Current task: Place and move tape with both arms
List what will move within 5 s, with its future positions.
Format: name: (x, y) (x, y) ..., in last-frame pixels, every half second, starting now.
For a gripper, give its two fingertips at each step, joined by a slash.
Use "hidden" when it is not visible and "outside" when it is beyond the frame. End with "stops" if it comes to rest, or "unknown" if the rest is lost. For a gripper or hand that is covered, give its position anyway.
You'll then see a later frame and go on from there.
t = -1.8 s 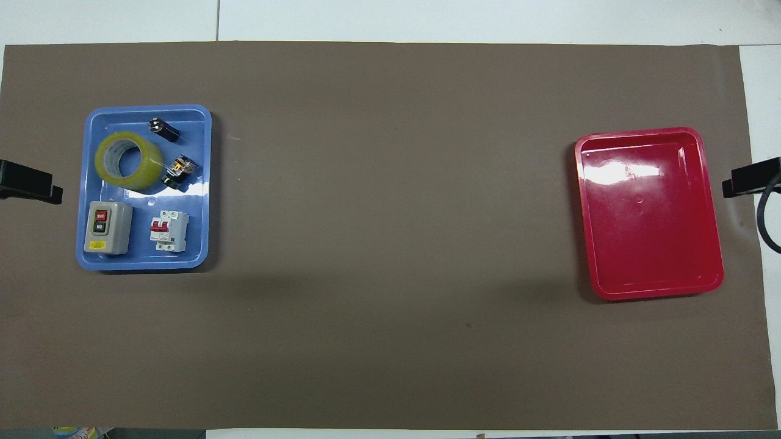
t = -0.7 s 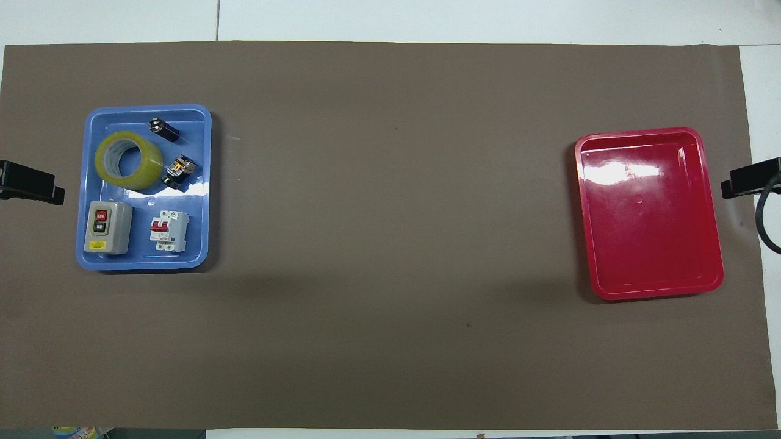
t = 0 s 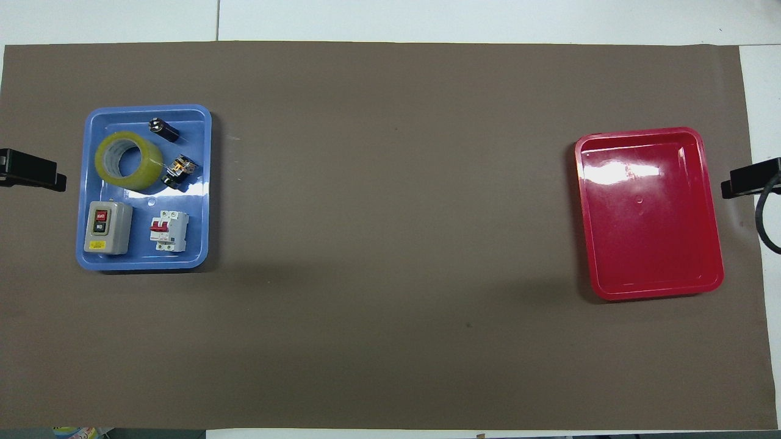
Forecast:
yellow tape roll: (129, 160) (129, 160) (129, 160) (129, 160) (131, 162) (121, 162) (142, 161) (249, 170) (340, 186) (393, 202) (398, 204)
robot's left gripper: (54, 179)/outside (87, 140)/(32, 145) (98, 132)/(50, 136) (126, 153)/(86, 156) (128, 162)/(101, 165) (116, 161)/(106, 162) (80, 161)/(68, 162) (231, 169)/(221, 171) (321, 186)/(311, 189) (378, 202)/(368, 204) (384, 199)/(364, 205)

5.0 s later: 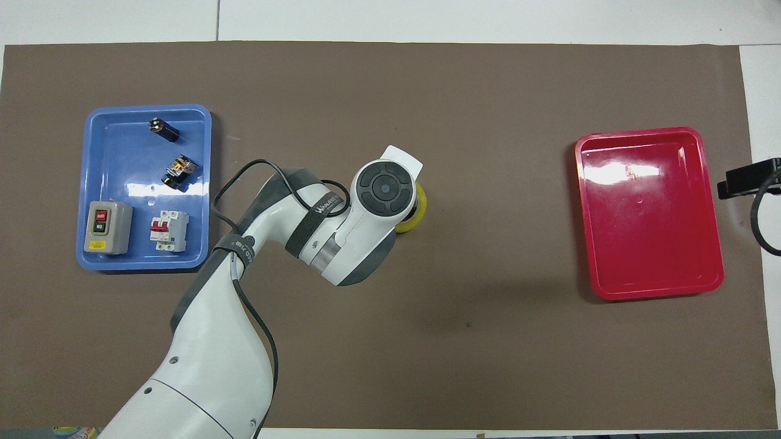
yellow tape roll: (398, 204) (398, 204) (398, 204) (398, 204) (398, 204) (398, 203) (420, 197) (565, 188) (646, 194) (650, 206) (648, 210)
robot's left gripper: (383, 200)/(365, 205) (335, 181)/(288, 198) (201, 183)/(148, 194) (76, 184)/(15, 192) (52, 181)/outside stops
robot's right gripper: outside/(725, 189) (780, 190)/(712, 194) (554, 174)/(498, 178) (470, 179)/(424, 179) (446, 194)/(403, 192) (437, 197)/(414, 196) (440, 200)/(430, 200) (611, 166)/(600, 169) (678, 180)/(668, 183) (675, 199)/(665, 202) (697, 183)/(662, 193)

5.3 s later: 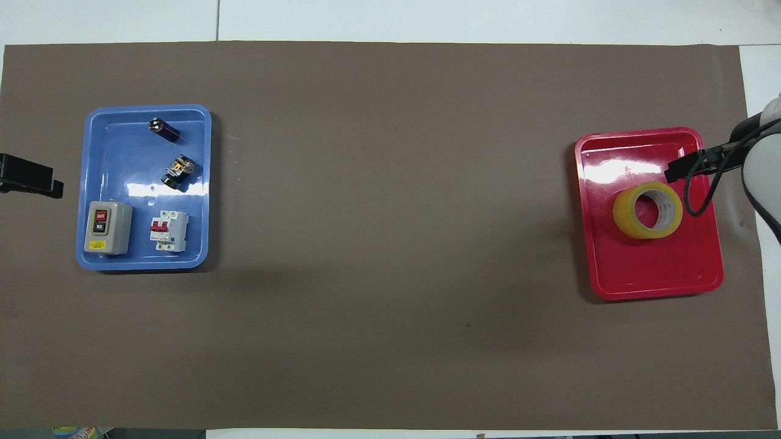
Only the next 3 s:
robot's right gripper: (723, 164)/(671, 175) outside/(735, 190) outside/(769, 214) outside/(767, 210) outside/(768, 206) stops

